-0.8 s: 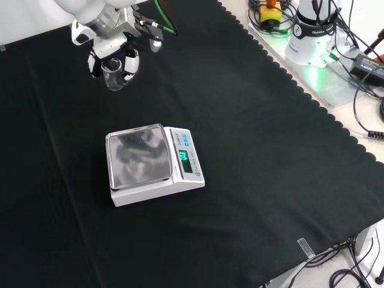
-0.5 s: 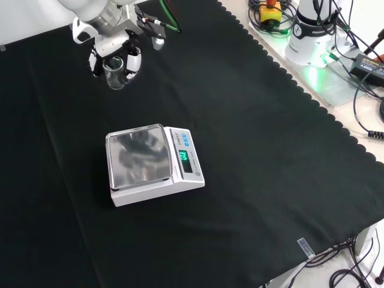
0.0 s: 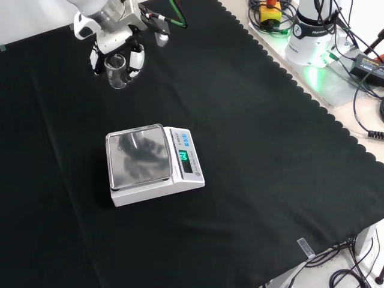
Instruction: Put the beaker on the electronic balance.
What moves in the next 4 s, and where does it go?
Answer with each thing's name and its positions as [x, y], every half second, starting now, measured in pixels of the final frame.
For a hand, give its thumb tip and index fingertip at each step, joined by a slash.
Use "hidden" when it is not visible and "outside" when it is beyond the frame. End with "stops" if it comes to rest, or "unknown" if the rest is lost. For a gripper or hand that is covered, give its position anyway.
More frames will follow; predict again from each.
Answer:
clear glass beaker: [117, 71] [116, 79] [116, 95] [120, 112] [124, 122] [128, 134] [132, 145] stops
white and black robot hand: [126, 78]/[98, 73] [127, 86]/[97, 81] [127, 102]/[97, 99] [130, 118]/[103, 118] [134, 128]/[106, 130] [138, 138]/[110, 143] [143, 147]/[114, 154] [145, 145]/[111, 152] [146, 139]/[104, 146]

